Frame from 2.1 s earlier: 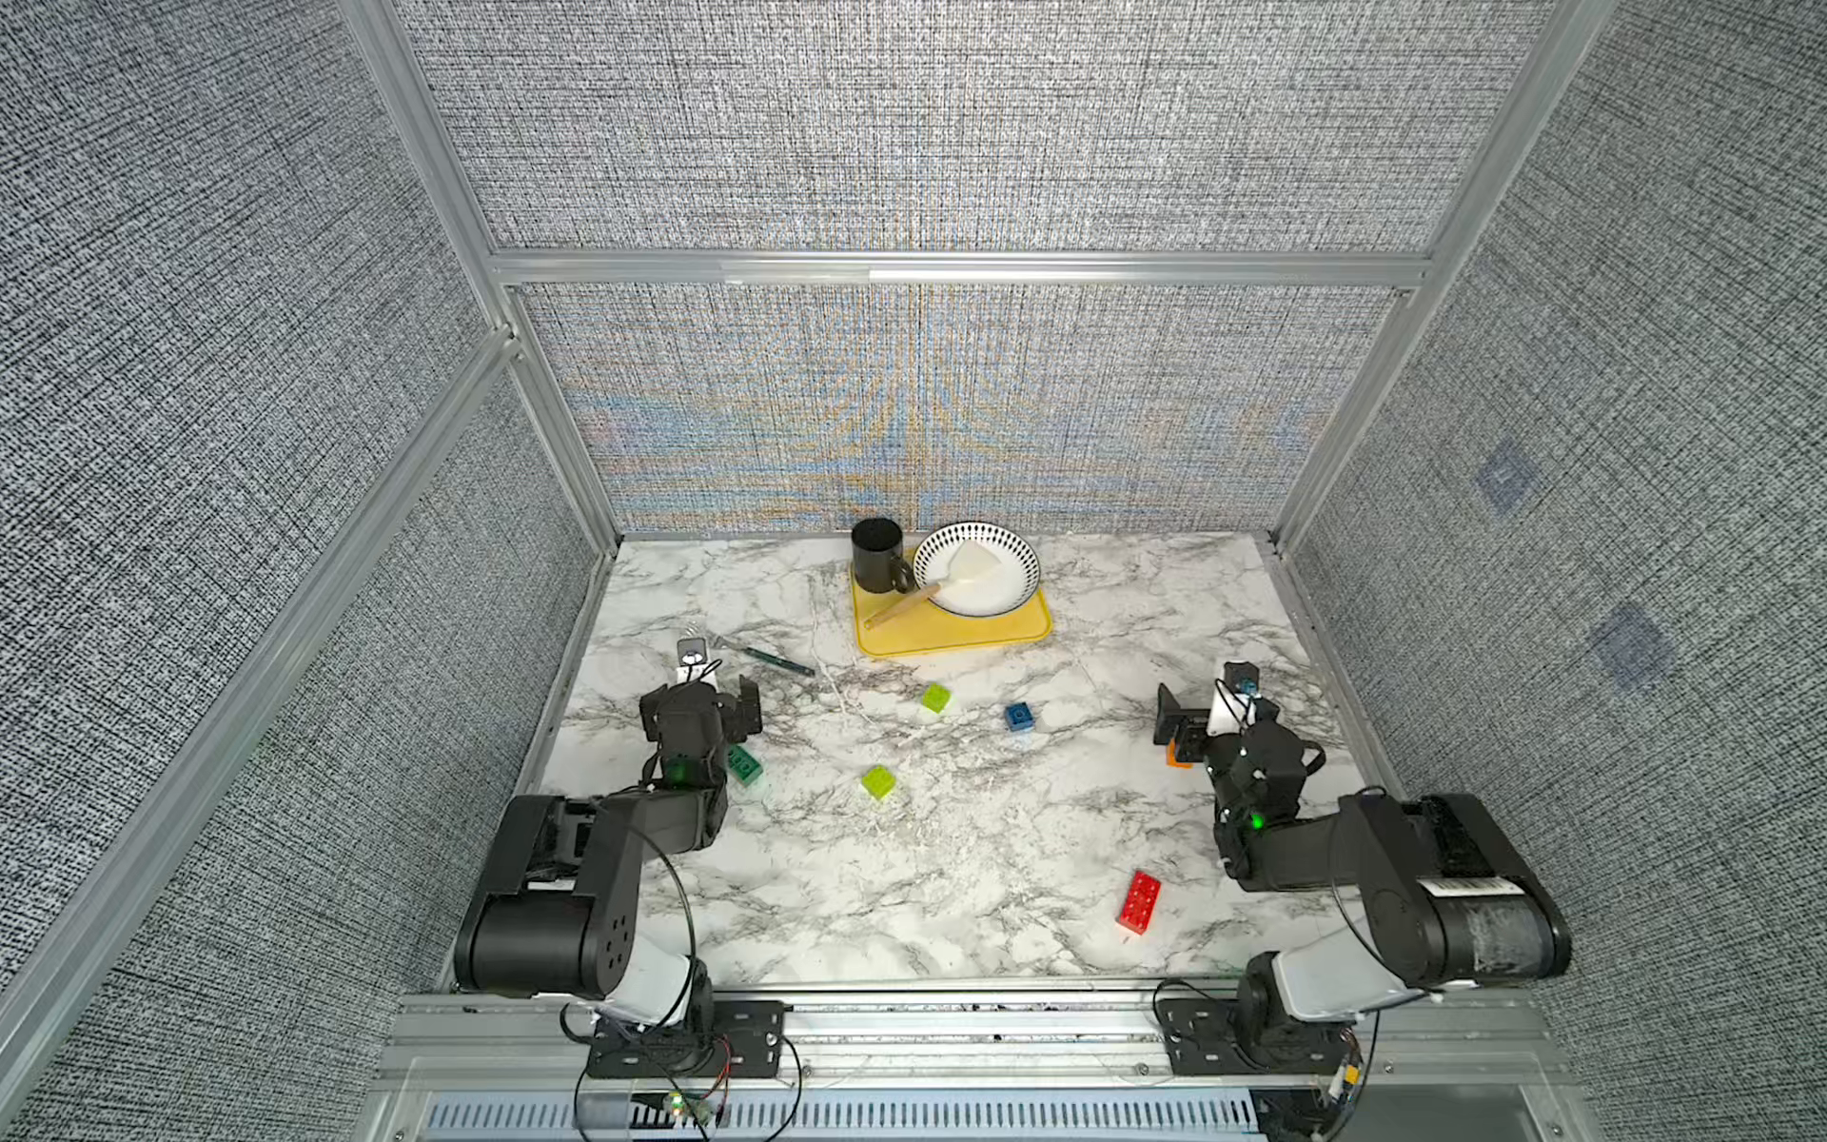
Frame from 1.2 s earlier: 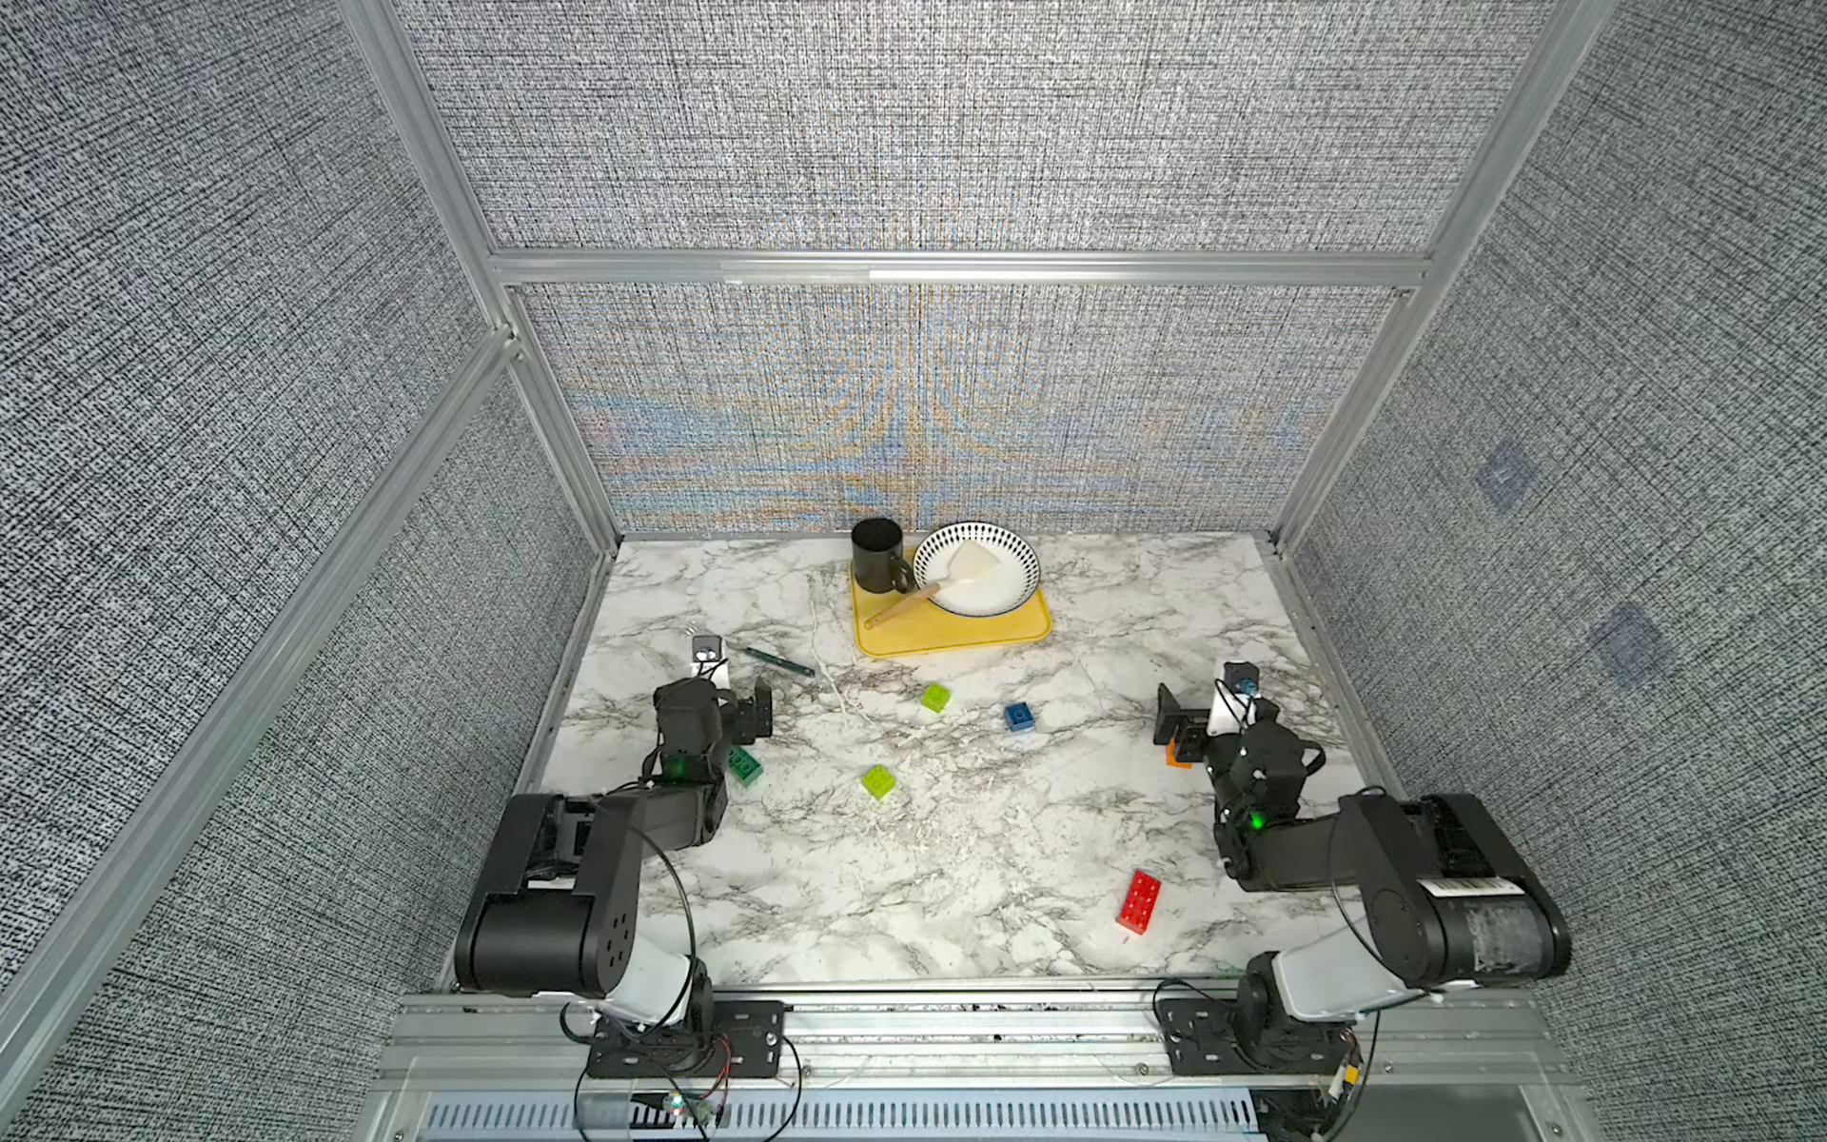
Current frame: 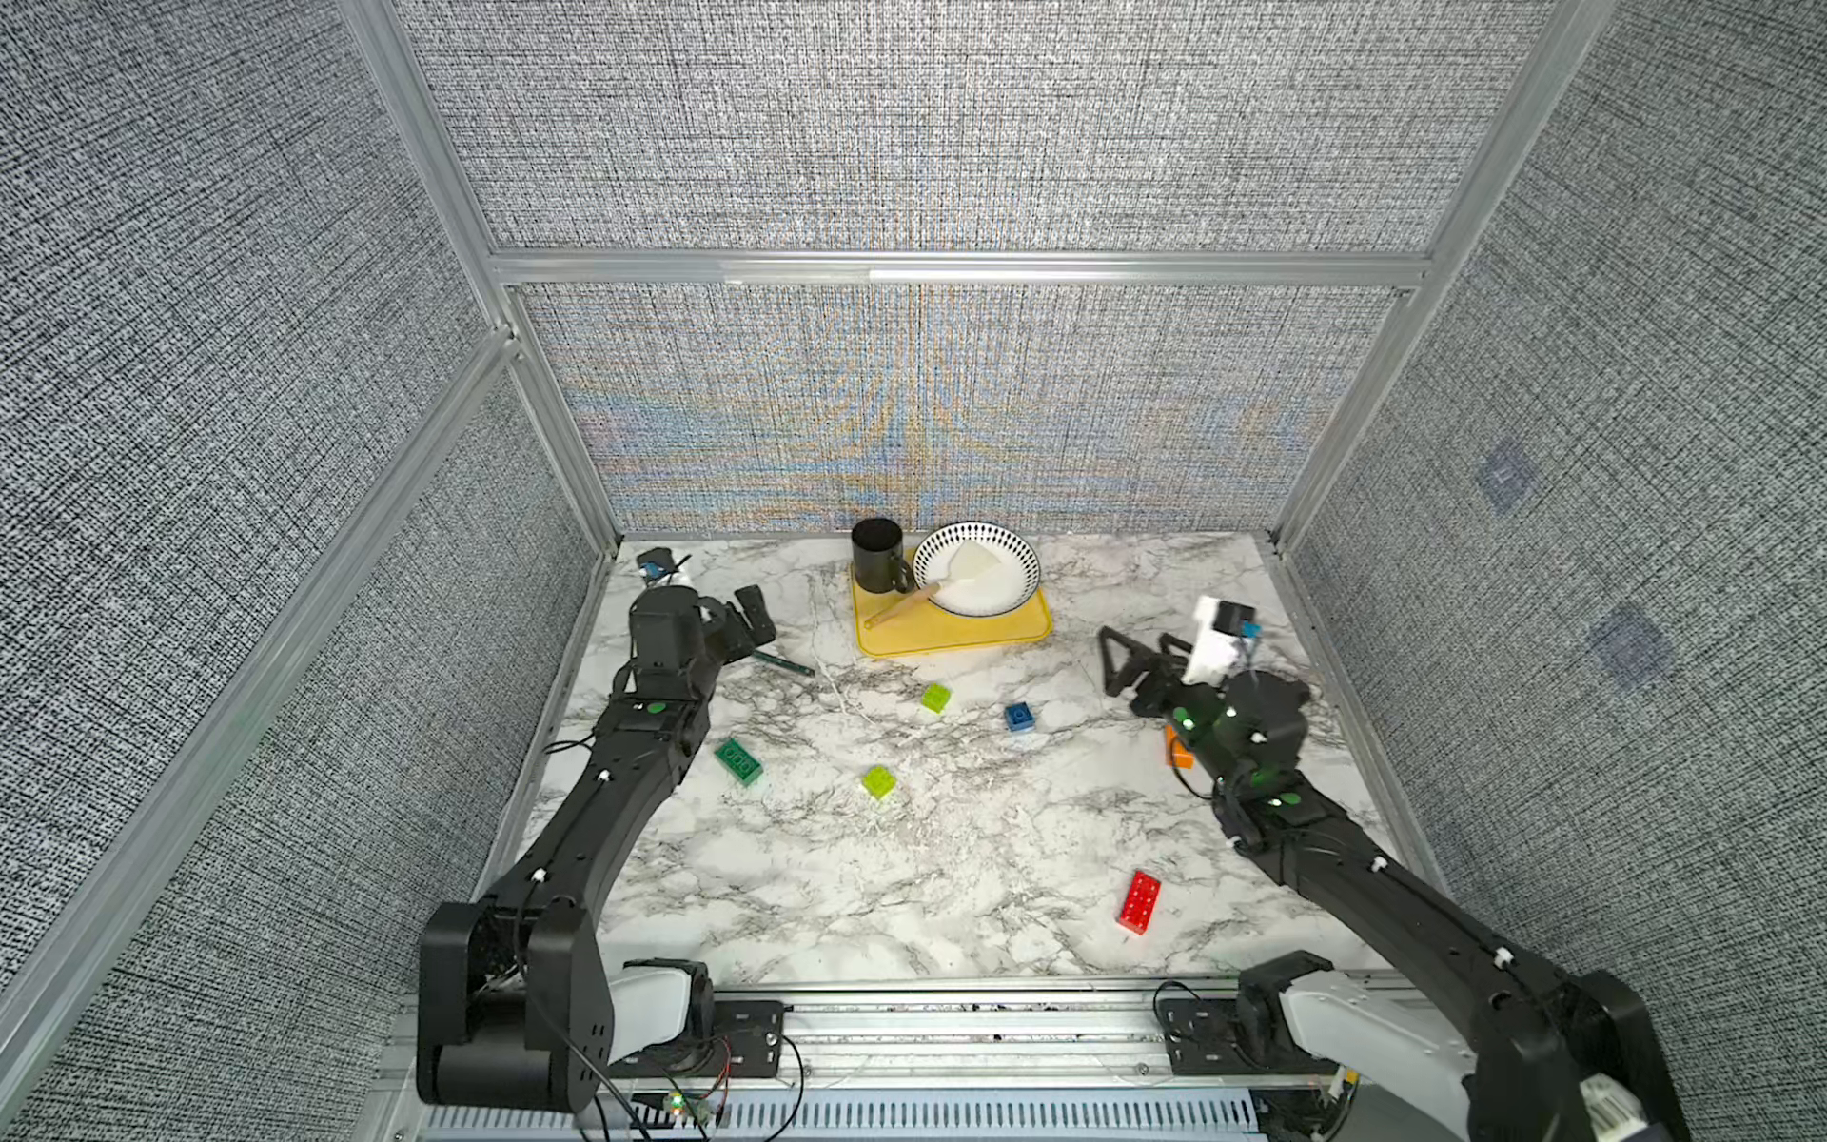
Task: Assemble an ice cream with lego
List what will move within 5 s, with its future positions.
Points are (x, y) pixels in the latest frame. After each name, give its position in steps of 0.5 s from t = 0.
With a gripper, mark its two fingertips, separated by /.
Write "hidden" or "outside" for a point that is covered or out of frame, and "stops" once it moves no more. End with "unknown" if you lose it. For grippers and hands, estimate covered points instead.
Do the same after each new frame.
small blue lego brick: (1019, 717) (1019, 717) hidden hidden (1002, 714) (1001, 708) (1001, 697) (1009, 689) (1015, 690) (1009, 684) (983, 675)
robot's left gripper: (687, 617)/(754, 590) (863, 658)/(929, 667) (845, 668)/(913, 676) (841, 666)/(911, 669) (879, 680)/(941, 677) (950, 684)/(997, 658) (978, 709)/(1014, 677) (1002, 699)/(1024, 671) (1014, 686)/(1024, 670) (1009, 681)/(1020, 663) (995, 672)/(1006, 654)
robot's right gripper: (1108, 630)/(1164, 638) (992, 681)/(1054, 665) (988, 710)/(1030, 703) (1007, 718)/(1024, 715) (998, 695)/(1010, 693) (984, 711)/(988, 700) (987, 705)/(995, 692) (993, 687)/(1003, 675) stops

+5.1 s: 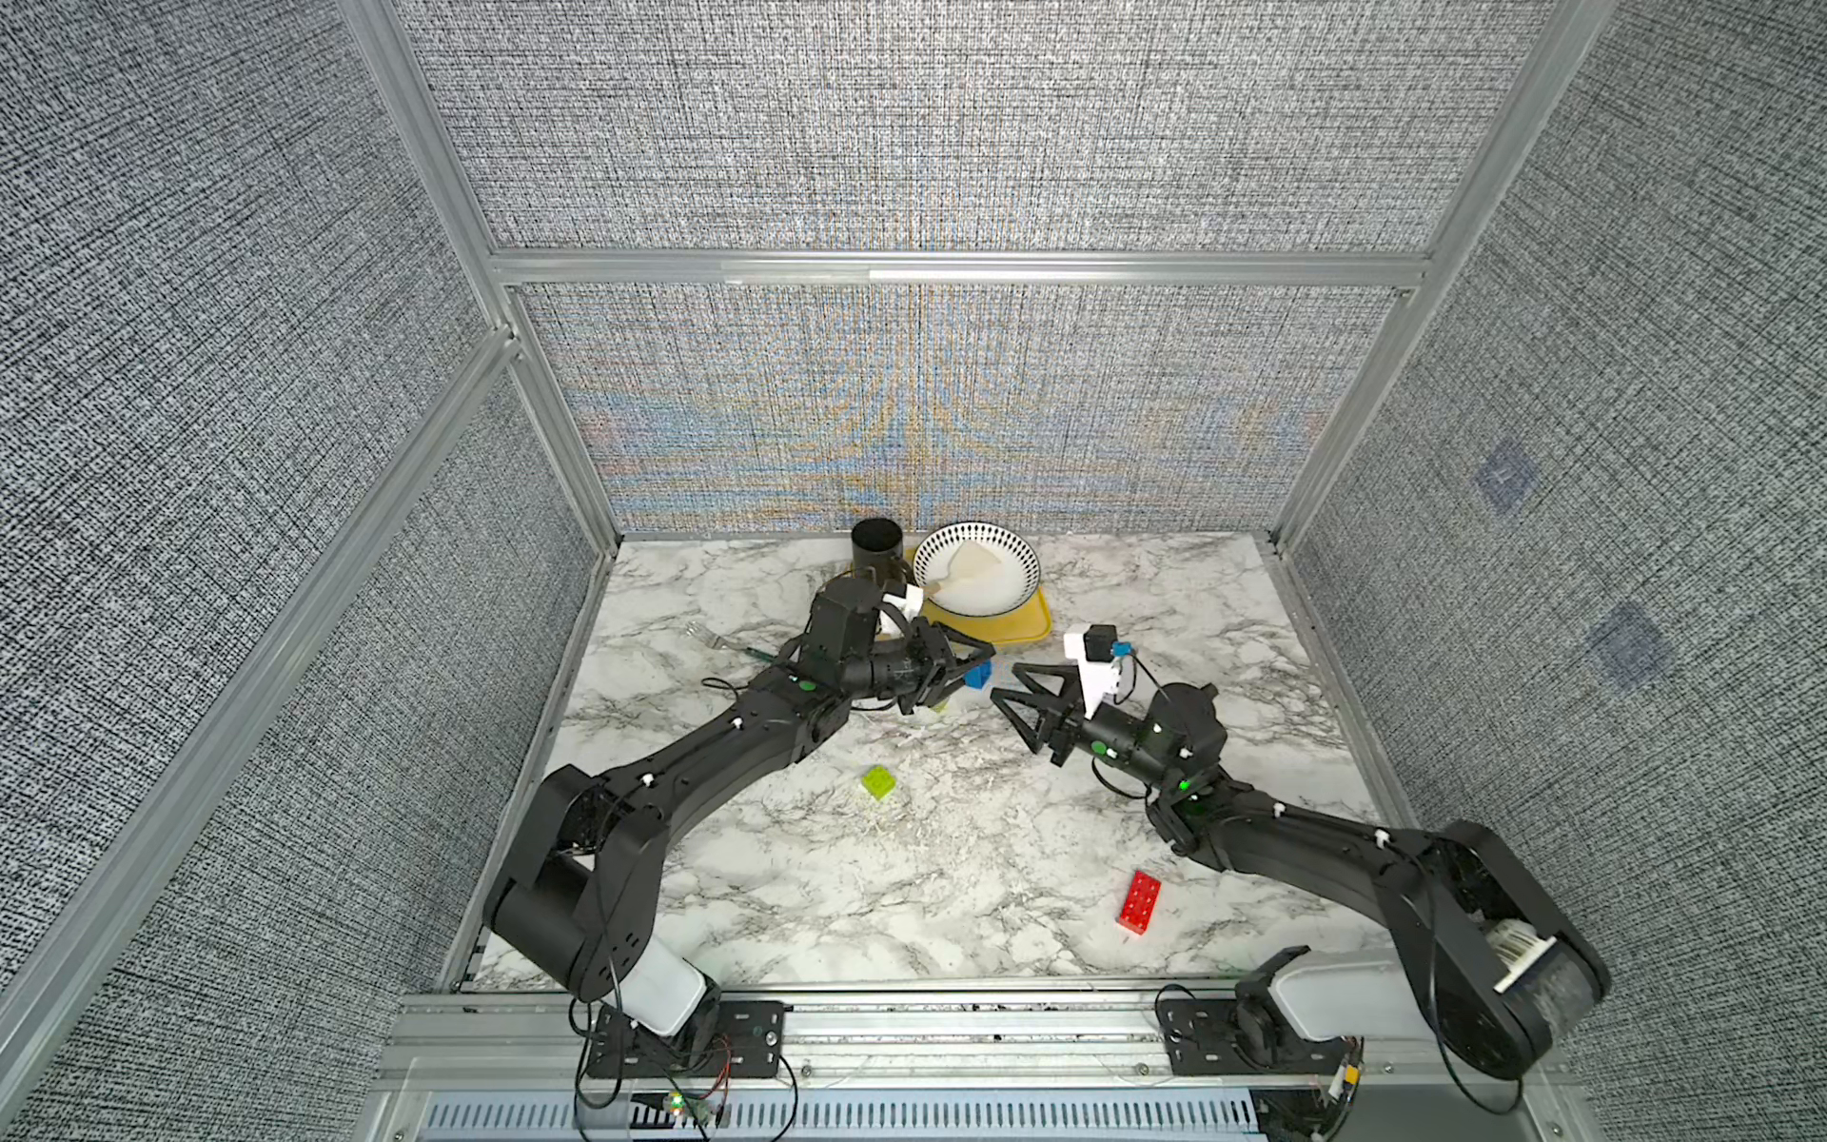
robot's left gripper: (982, 668)/(993, 651) (914, 711)/(940, 709) (924, 759)/(947, 771) (934, 755)/(956, 767) (924, 762)/(946, 773) (923, 763)/(949, 774) (925, 766)/(969, 782) (913, 770)/(971, 777) (927, 780)/(958, 781) (926, 751)/(949, 758) (871, 760)/(889, 776)
robot's right gripper: (993, 691)/(1013, 670) (1056, 649)/(1094, 652) (1092, 691)/(1130, 704) (1104, 692)/(1143, 707) (1107, 689)/(1146, 705) (1109, 688)/(1147, 704) (1109, 689)/(1148, 705) (1107, 690)/(1146, 706) (1106, 689)/(1145, 705) (1094, 689)/(1133, 703) (992, 715)/(1024, 708)

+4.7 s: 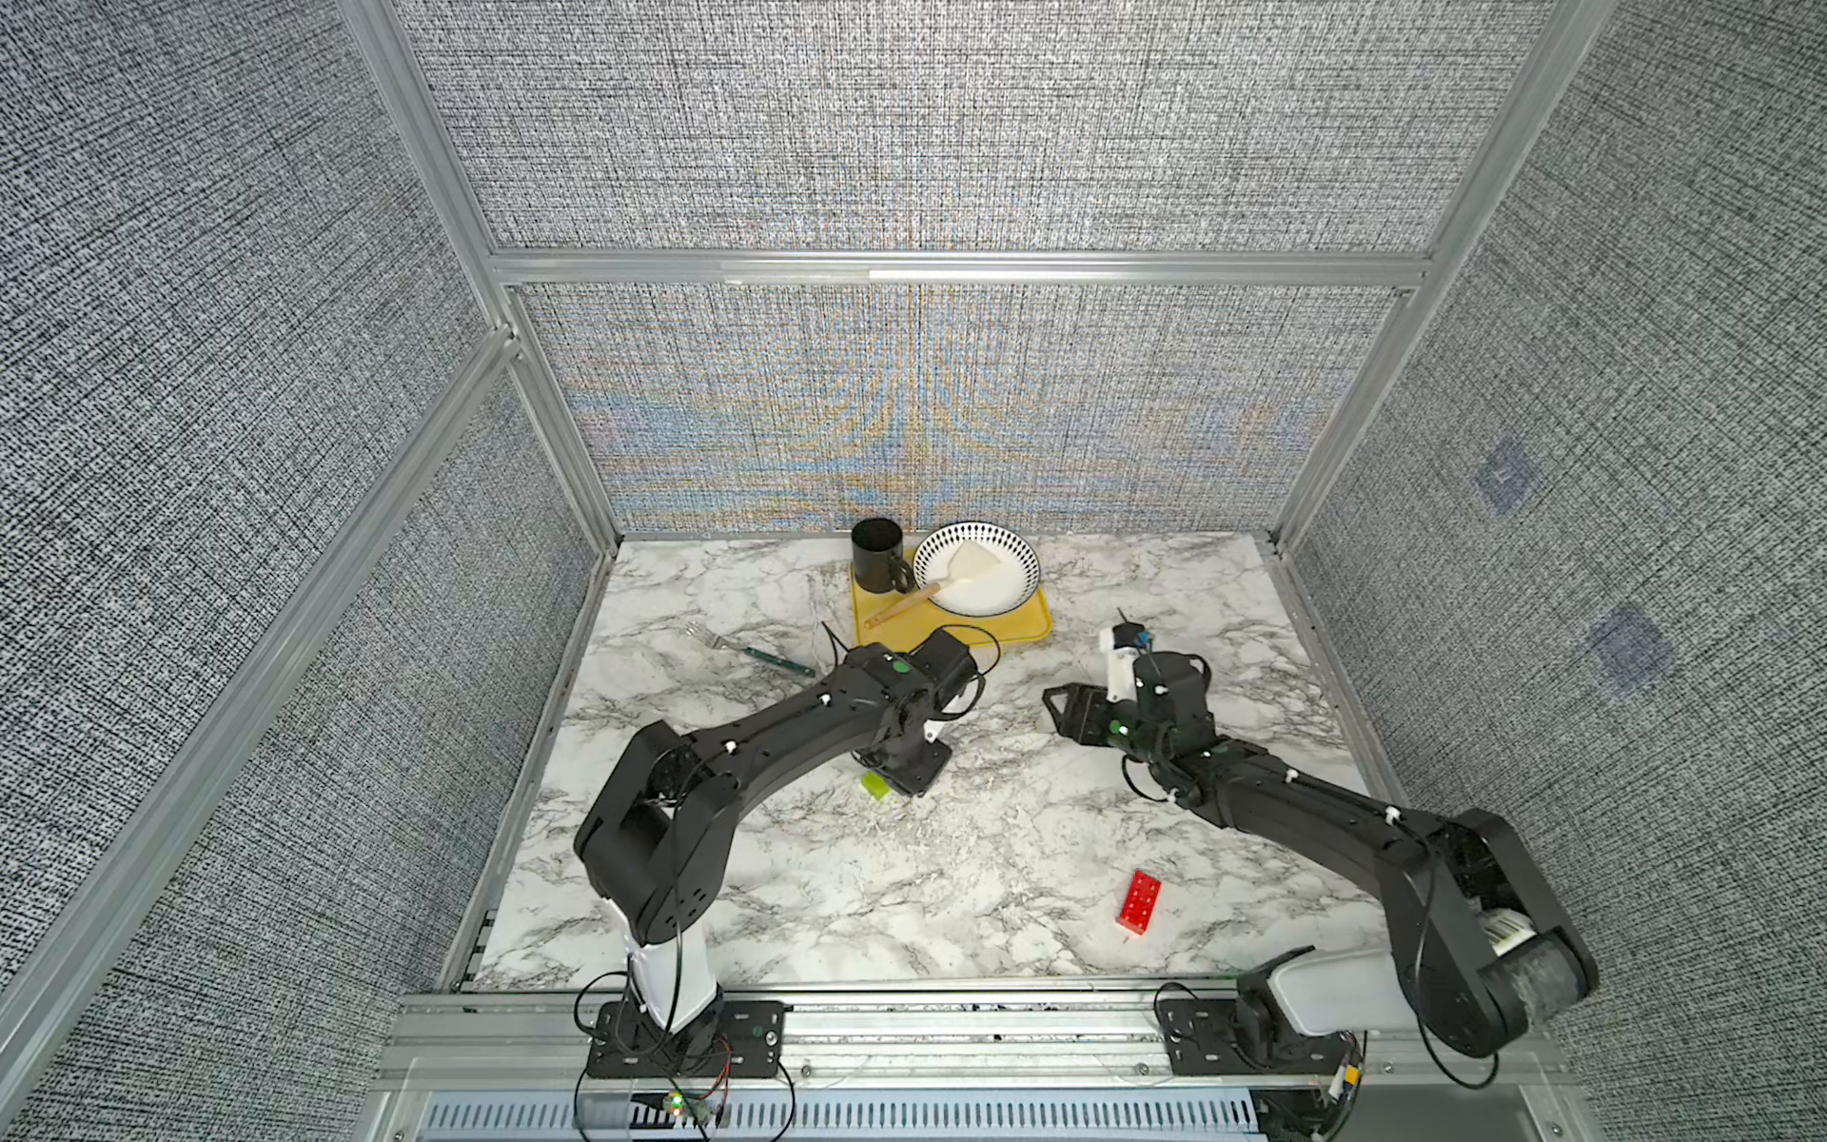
robot's left gripper: (896, 767)/(916, 781) (872, 764)/(889, 780) (876, 768)/(892, 783) (868, 778)/(885, 793) (879, 778)/(896, 794) (903, 768)/(921, 781) (941, 781)/(960, 795) (934, 776)/(967, 802) (859, 777)/(900, 805) (855, 790)/(891, 812) (878, 776)/(897, 787)
robot's right gripper: (1047, 694)/(1084, 699) (988, 716)/(1020, 708) (988, 717)/(1020, 708) (987, 717)/(1019, 708) (988, 715)/(1020, 704) (1005, 710)/(1037, 703) (1023, 704)/(1055, 702) stops

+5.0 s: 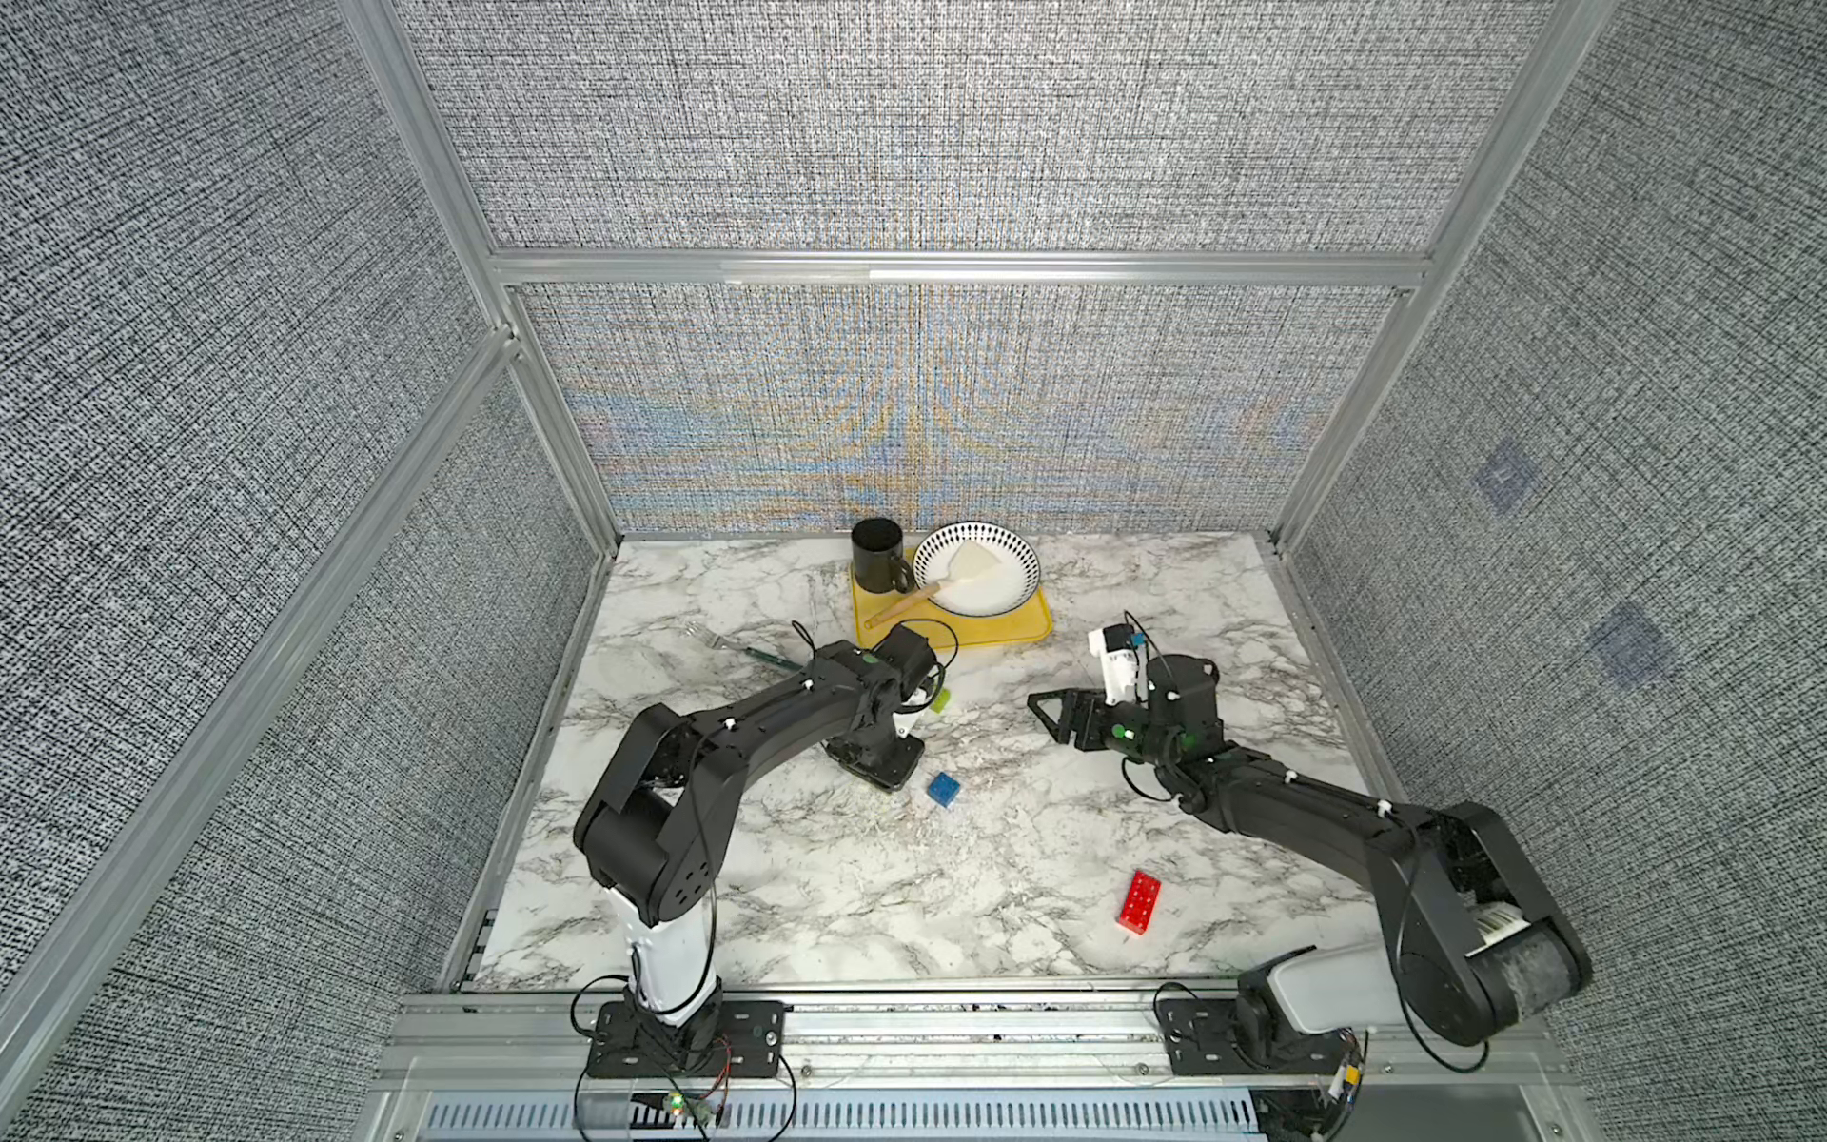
robot's left gripper: (878, 776)/(897, 787) (924, 787)/(944, 799) (939, 775)/(958, 788) (936, 779)/(955, 792) (932, 785)/(951, 799) (930, 765)/(973, 795) (924, 697)/(974, 721) (932, 675)/(967, 695) (919, 689)/(947, 705) (928, 692)/(943, 701) (912, 713)/(932, 723)
robot's right gripper: (1029, 699)/(1062, 699) (1031, 697)/(1064, 697) (1030, 700)/(1063, 701) (1030, 700)/(1063, 701) (1030, 700)/(1063, 701) (1030, 701)/(1064, 701) (1036, 699)/(1070, 701) (1035, 700)/(1069, 704) (1000, 716)/(1039, 710) (987, 725)/(1024, 714) (1005, 720)/(1043, 713)

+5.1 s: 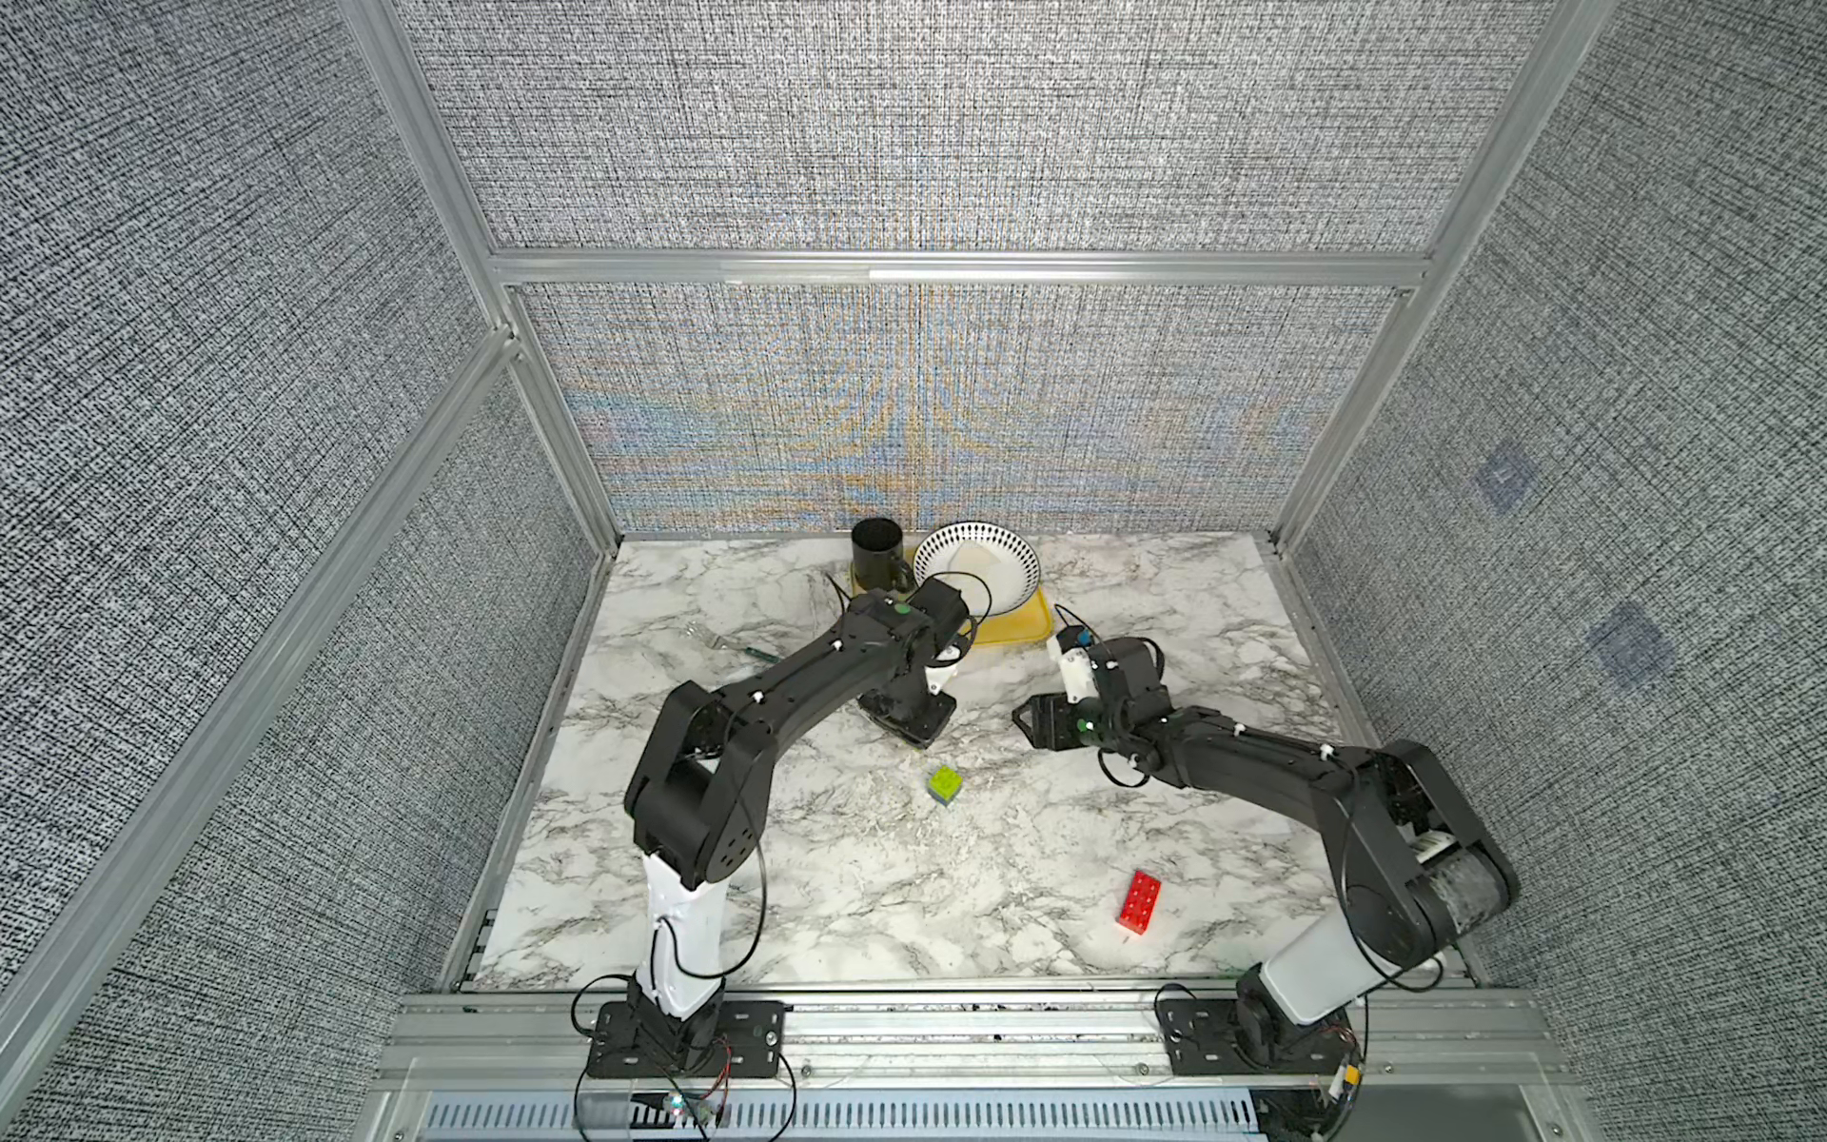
robot's left gripper: (908, 732)/(928, 743) (932, 768)/(950, 782) (942, 771)/(960, 785) (935, 767)/(953, 781) (933, 776)/(950, 792) (934, 781)/(950, 798) (934, 785)/(950, 803) (928, 775)/(968, 815) (919, 736)/(976, 782) (754, 744)/(831, 741) (698, 782)/(765, 746)
robot's right gripper: (1012, 716)/(1050, 711) (1009, 719)/(1046, 716) (1008, 720)/(1044, 718) (1006, 721)/(1042, 719) (1005, 722)/(1041, 719) (1003, 723)/(1038, 720) (1002, 725)/(1037, 723) (1004, 719)/(1039, 719) (1016, 722)/(1053, 723) (1091, 673)/(1137, 683) (1087, 684)/(1128, 692)

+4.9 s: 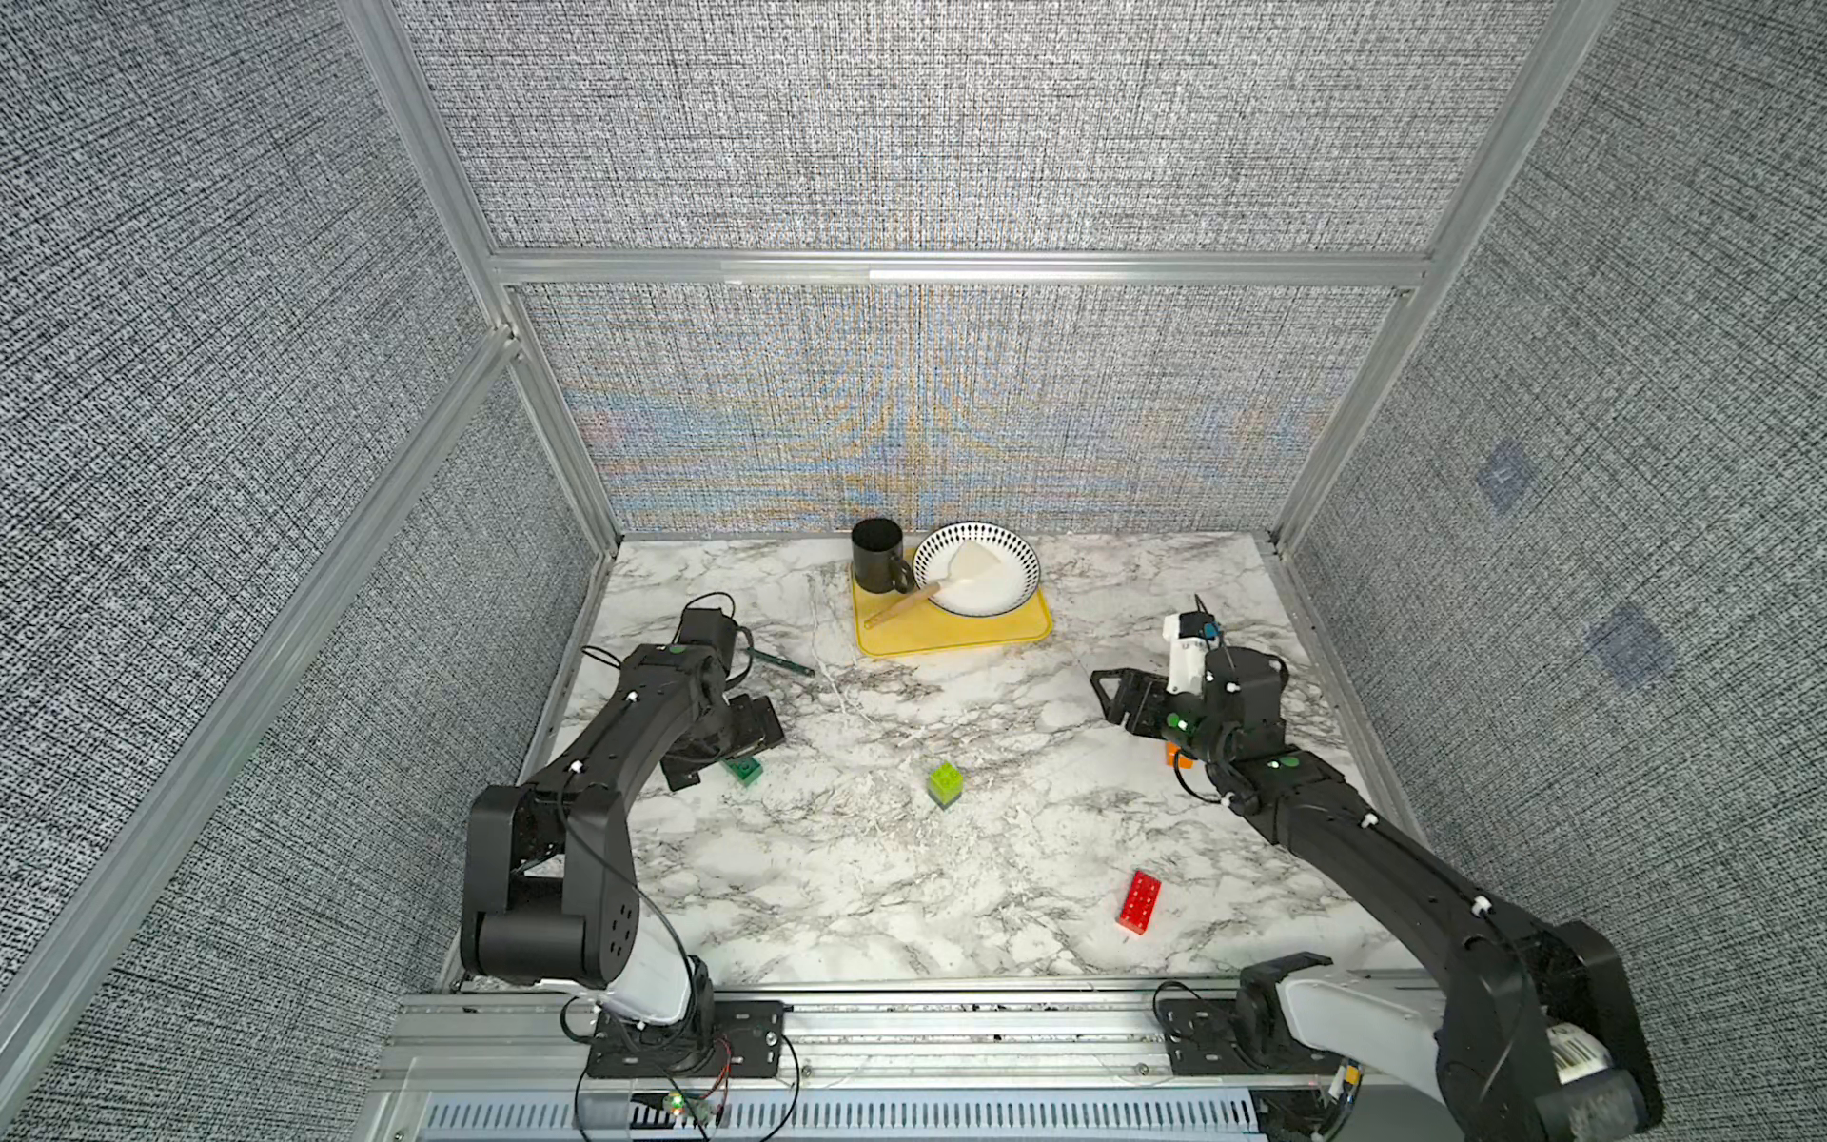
dark green lego brick: (739, 762) (739, 762) (779, 742) (886, 701) (936, 685) (945, 677) (945, 674) (954, 674) (975, 686) (1002, 708) hidden
robot's left gripper: (700, 778)/(770, 746) (718, 797)/(765, 760) (750, 771)/(766, 756) (901, 703)/(916, 695) (938, 695)/(950, 687) (950, 687)/(959, 678) (950, 685)/(960, 676) (937, 698)/(965, 673) (862, 691)/(923, 669) (762, 707)/(840, 693) (758, 721)/(833, 703)
robot's right gripper: (1092, 676)/(1135, 685) (1063, 700)/(1102, 703) (1038, 710)/(1076, 707) (965, 740)/(977, 734) (940, 722)/(945, 724) (940, 701)/(941, 704) (942, 695)/(943, 699) (944, 695)/(945, 698) (961, 697)/(975, 697) (1004, 737)/(1025, 730) (979, 726)/(999, 718)

